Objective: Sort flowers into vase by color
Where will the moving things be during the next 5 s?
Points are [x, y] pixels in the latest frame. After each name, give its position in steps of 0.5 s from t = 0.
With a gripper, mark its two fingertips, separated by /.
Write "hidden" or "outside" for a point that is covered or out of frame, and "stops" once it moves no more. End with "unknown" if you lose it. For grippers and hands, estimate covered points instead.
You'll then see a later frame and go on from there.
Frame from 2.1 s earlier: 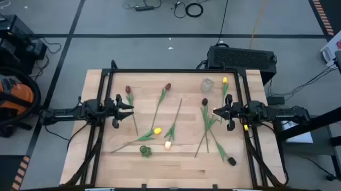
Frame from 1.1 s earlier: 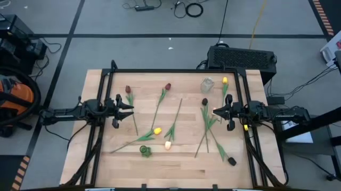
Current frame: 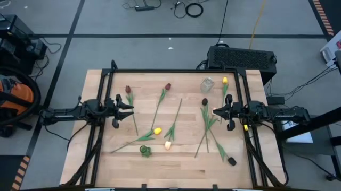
robot's left gripper: [134, 108]/[134, 113] [134, 108]/[134, 113] [134, 108]/[134, 113] [134, 108]/[134, 113] [134, 105]/[134, 110] [130, 99]/[131, 103] [135, 91]/[137, 94] [137, 80]/[141, 82] [127, 85]/[132, 85] [129, 91]/[134, 92] [128, 94]/[136, 95]

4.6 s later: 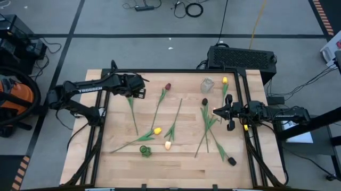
purple tulip: [132, 109] [132, 109] [132, 109] [132, 109] [133, 109] [134, 109] [133, 109] [134, 105] [134, 101] [134, 107] [133, 120]
robot's left gripper: [130, 92]/[135, 93] [128, 94]/[136, 95] [124, 100]/[131, 99] [123, 102]/[130, 101] [127, 103]/[135, 102] [129, 103]/[133, 103] [132, 103]/[133, 103] [136, 96]/[136, 96] [138, 93]/[138, 93] [137, 99]/[137, 99] [138, 120]/[138, 120]

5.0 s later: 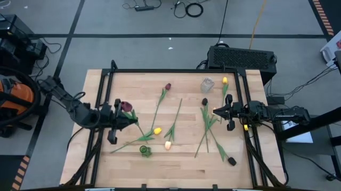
purple tulip: [133, 120] [131, 130] [130, 137] [134, 140] [135, 140] [135, 140] [134, 140] [133, 138] [132, 137] [136, 134] [136, 134]
robot's left gripper: [138, 120]/[138, 120] [130, 134]/[130, 134] [133, 136]/[133, 136] [138, 140]/[138, 141] [139, 140]/[139, 140] [139, 139]/[139, 141] [139, 138]/[139, 142] [139, 141]/[138, 149] [133, 143]/[131, 151] [127, 131]/[128, 138] [122, 121]/[126, 126]

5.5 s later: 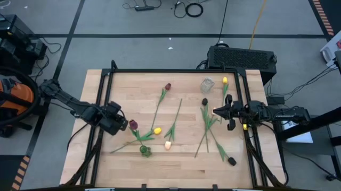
yellow tulip: [224, 99] [224, 99] [224, 99] [224, 99] [224, 99] [224, 99] [224, 99] [223, 99] [224, 98] [229, 70] [222, 61]
robot's left gripper: [120, 115]/[126, 118] [121, 108]/[127, 110] [127, 97]/[132, 102] [132, 90]/[136, 96] [139, 86]/[143, 91] [141, 89]/[144, 94] [140, 88]/[144, 93] [140, 88]/[144, 93] [140, 87]/[144, 92] stops
robot's right gripper: [213, 111]/[213, 111] [215, 103]/[215, 102] [218, 91]/[218, 91] [212, 92]/[212, 92] [225, 94]/[225, 94] [225, 90]/[228, 90] [220, 94]/[227, 94] [221, 100]/[227, 100] [223, 100]/[223, 100] [226, 73]/[226, 73] [213, 56]/[213, 56]

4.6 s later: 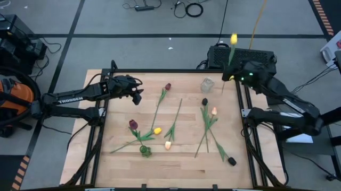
yellow tulip: [230, 63] [220, 61] [210, 59] [204, 58] [205, 61] [208, 66] [211, 69] stops
robot's left gripper: [139, 85]/[143, 90] [139, 85]/[143, 90] [138, 85]/[142, 89] [138, 85]/[142, 89] [138, 85]/[142, 89] [138, 85]/[142, 89] [138, 85]/[142, 89] [138, 85]/[143, 89] [138, 85]/[143, 89] [139, 85]/[144, 89] [150, 90]/[155, 93]
robot's right gripper: [226, 66]/[226, 66] [212, 57]/[212, 57] [205, 58]/[205, 58] [203, 63]/[203, 63] [203, 65]/[203, 65] [208, 69]/[208, 69] [209, 74]/[210, 74] [208, 74]/[211, 73] [210, 72]/[216, 69] [226, 74]/[231, 73] [234, 85]/[238, 86]

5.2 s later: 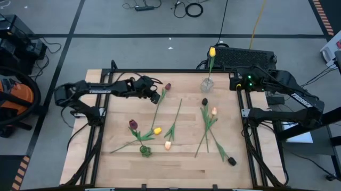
purple tulip: [160, 106] [160, 106] [160, 106] [154, 97] [147, 89] [139, 82] [129, 75] [121, 74] [128, 98] [128, 113] [127, 128]
robot's left gripper: [153, 92]/[157, 95] [156, 96]/[161, 99] [156, 99]/[161, 102] [155, 98]/[156, 99] [148, 90]/[148, 90] [139, 73]/[139, 73] [130, 70]/[130, 71] [126, 71]/[126, 71] [132, 97]/[132, 97] [129, 126]/[129, 126] [128, 127]/[128, 128]
robot's right gripper: [234, 85]/[238, 86] [234, 84]/[239, 84] [234, 84]/[239, 84] [234, 85]/[239, 85] [232, 90]/[237, 90] [213, 101]/[217, 101] [208, 113]/[210, 113] [208, 124]/[211, 123] [210, 129]/[212, 128] stops

